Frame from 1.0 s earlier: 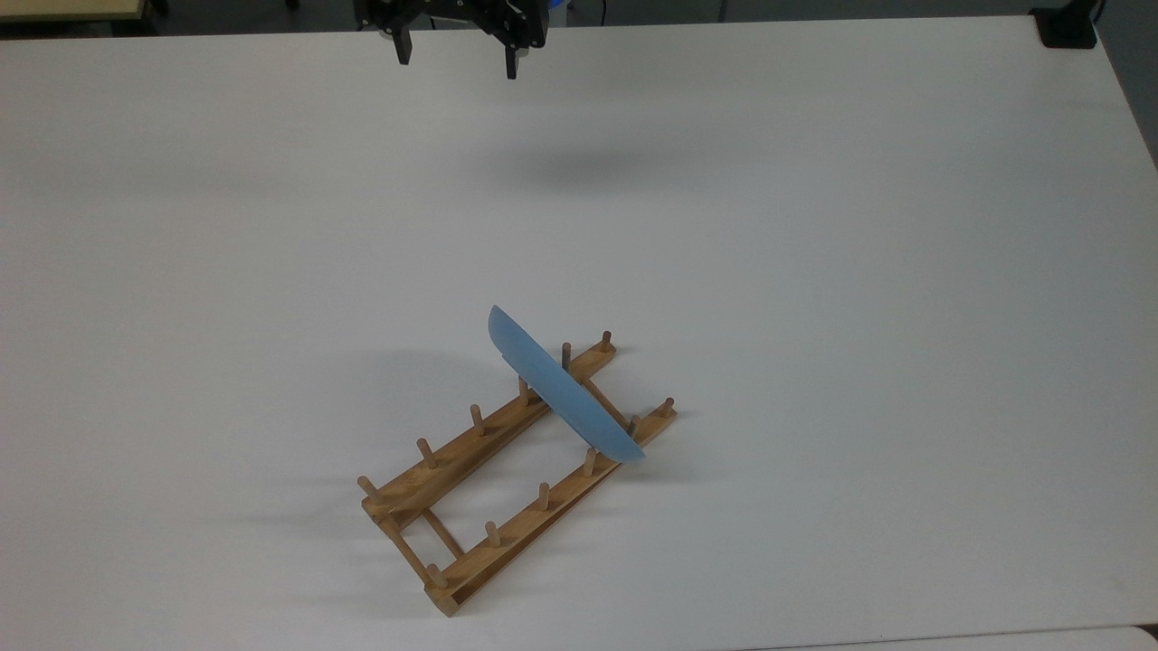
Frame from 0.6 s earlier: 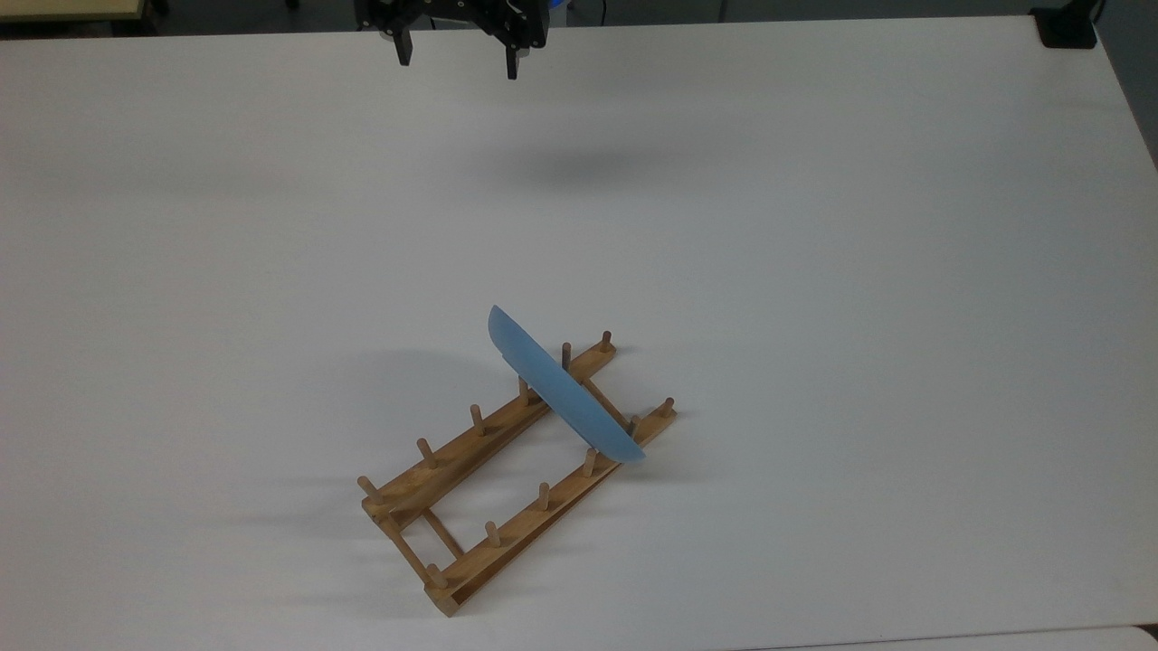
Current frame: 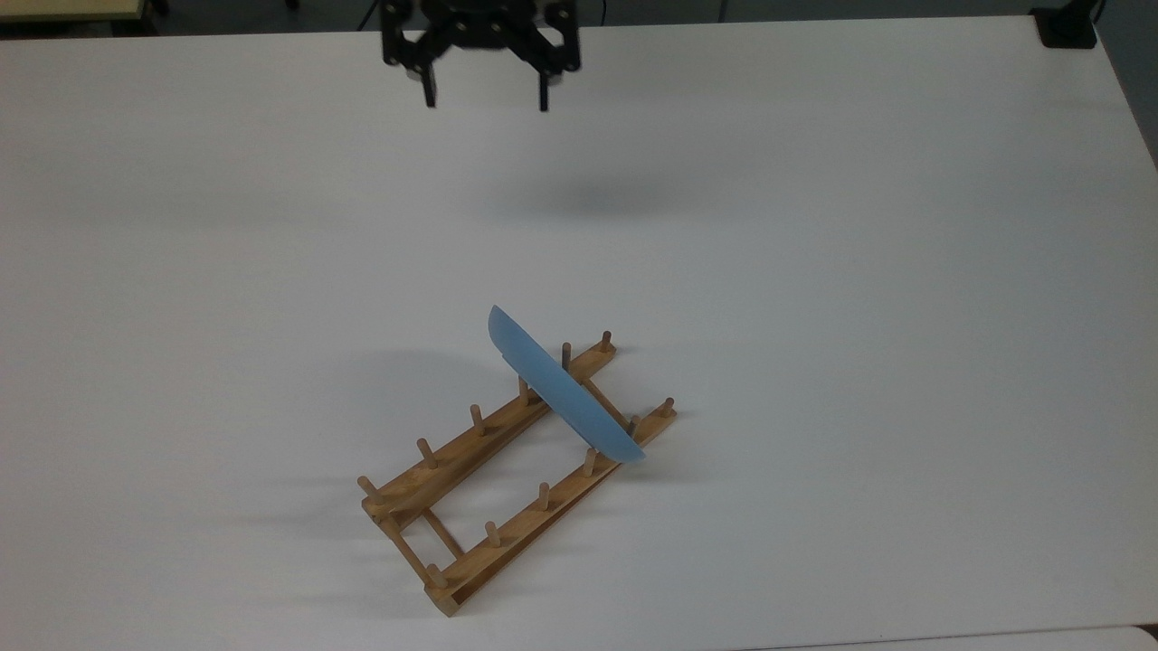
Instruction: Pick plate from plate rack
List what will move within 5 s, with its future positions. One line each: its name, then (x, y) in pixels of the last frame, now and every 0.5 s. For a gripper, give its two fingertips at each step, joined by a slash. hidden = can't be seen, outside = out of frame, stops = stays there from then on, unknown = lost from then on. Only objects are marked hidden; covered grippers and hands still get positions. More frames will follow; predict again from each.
blue plate: (565, 387) (565, 387) (565, 387) (563, 387) (559, 387) (539, 350) (561, 344) (601, 274) (579, 182) (550, 164) (552, 191)
gripper: (434, 99)/(535, 104) (455, 236)/(555, 240) (460, 289)/(523, 295) (486, 320)/(517, 323) (494, 323)/(500, 323) (452, 294)/(458, 295) (454, 290)/(460, 291) (509, 254)/(515, 254) (490, 196)/(494, 193) (488, 212)/(491, 209) (483, 243)/(496, 231)

